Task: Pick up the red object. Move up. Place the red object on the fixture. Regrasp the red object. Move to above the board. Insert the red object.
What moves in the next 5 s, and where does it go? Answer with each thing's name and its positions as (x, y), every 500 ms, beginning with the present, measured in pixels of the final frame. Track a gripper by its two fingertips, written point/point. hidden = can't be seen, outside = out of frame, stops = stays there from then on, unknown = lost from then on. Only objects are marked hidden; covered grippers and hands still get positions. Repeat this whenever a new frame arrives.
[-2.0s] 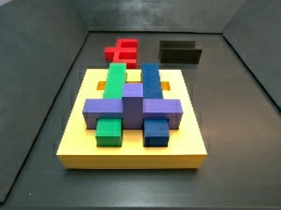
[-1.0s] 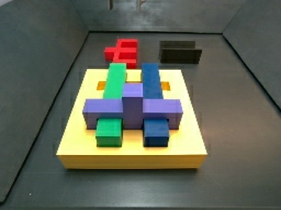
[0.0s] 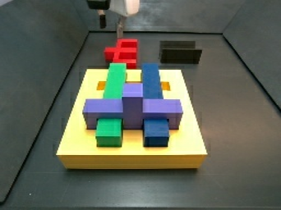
white two-finger robot gripper: (103, 28)/(119, 39) (106, 33)/(115, 45) (109, 35)/(110, 47) (112, 36)/(105, 49) (112, 40)/(104, 52) (111, 46)/(106, 59) (111, 51)/(109, 61) (111, 53)/(110, 60) (110, 52)/(110, 58) (112, 51)/(112, 57) (112, 49)/(112, 55)

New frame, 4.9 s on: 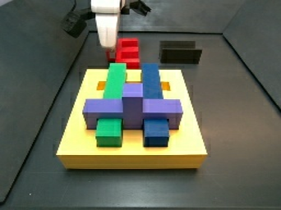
red three-pronged block: (125, 53) (124, 39) (127, 36) (143, 26) (153, 24) (160, 23) (168, 22) (174, 19) (179, 20) (186, 23) (185, 26)
white two-finger robot gripper: (113, 52)/(112, 58) (111, 38)/(111, 43) (114, 36)/(114, 41) (127, 25)/(129, 29) (135, 25)/(140, 29) (144, 25)/(151, 28) (152, 25)/(162, 28) (160, 23)/(173, 25) (170, 24)/(184, 25) (179, 26)/(194, 26) (180, 26)/(195, 25)

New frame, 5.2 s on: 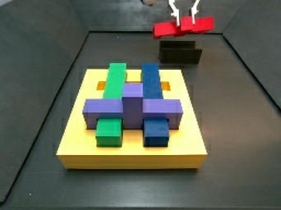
red three-pronged block: (184, 27) (179, 40) (180, 43) (181, 43) stops
white two-finger robot gripper: (179, 26)/(193, 24) (175, 39)/(188, 37) (174, 41)/(191, 41) (174, 40)/(196, 41) (174, 39)/(201, 40) (176, 33)/(205, 34) (178, 24)/(208, 27) (179, 21)/(208, 23) (176, 23)/(204, 24) (176, 31)/(205, 29) (175, 34)/(205, 33)

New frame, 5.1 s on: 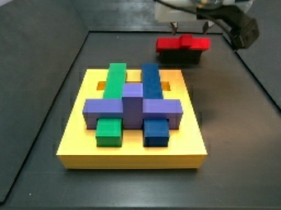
red three-pronged block: (183, 44) (183, 44) (183, 44) (182, 44) (181, 43) (180, 43) (185, 20) hidden hidden hidden hidden
white two-finger robot gripper: (174, 35)/(204, 34) (174, 39)/(203, 39) (172, 42)/(200, 42) (174, 43)/(196, 42) (176, 42)/(191, 42) (176, 42)/(190, 42) (181, 17)/(195, 17) outside outside outside outside

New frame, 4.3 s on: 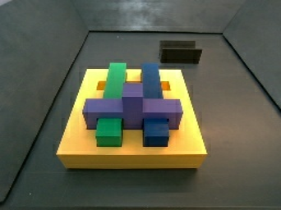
red three-pronged block: hidden hidden (134, 0) (138, 1) (138, 20) (136, 41) (135, 50) (133, 56) (133, 62) (134, 66) (132, 67)
white two-finger robot gripper: outside outside outside outside (128, 6)/(148, 7) (126, 24)/(147, 25) (125, 34)/(146, 35) (124, 41)/(144, 42) (124, 49)/(144, 49) (125, 52)/(144, 53) (123, 53)/(143, 54)

